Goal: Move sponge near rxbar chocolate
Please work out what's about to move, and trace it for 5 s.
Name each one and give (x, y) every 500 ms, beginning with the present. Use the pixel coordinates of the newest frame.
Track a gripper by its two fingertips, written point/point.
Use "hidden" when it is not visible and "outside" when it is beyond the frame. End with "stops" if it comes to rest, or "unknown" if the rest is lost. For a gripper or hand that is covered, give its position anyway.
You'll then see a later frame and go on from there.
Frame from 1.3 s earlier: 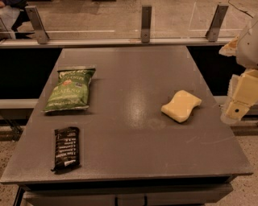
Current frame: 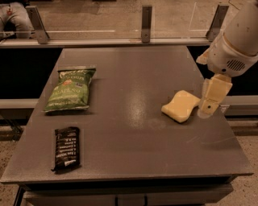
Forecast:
yellow sponge: (181, 106) (181, 106) (181, 106) (181, 106) (179, 105) (177, 105) (177, 105) (168, 98) (154, 98) (137, 100) (123, 109)
robot gripper: (203, 116)/(197, 61) (195, 120)/(188, 70) (191, 125)/(182, 78) (191, 126)/(182, 84) (185, 122)/(176, 94) (183, 120)/(175, 95) (182, 120)/(175, 95) (174, 115)/(166, 85) (162, 114)/(152, 82) (146, 116)/(136, 84) (135, 125)/(121, 92)

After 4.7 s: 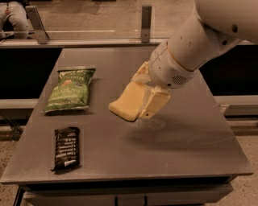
yellow sponge: (131, 101) (117, 114) (97, 130) (92, 133) (87, 136) (93, 134) (95, 133) (98, 138) stops
robot gripper: (141, 117)/(131, 84) (129, 129)/(113, 96) (113, 144)/(90, 111) (108, 146)/(84, 114) (103, 148)/(78, 117) (108, 145)/(81, 116) (110, 144)/(81, 115) (122, 150)/(76, 104) (128, 152)/(78, 98) (147, 142)/(103, 82) (167, 131)/(135, 64)

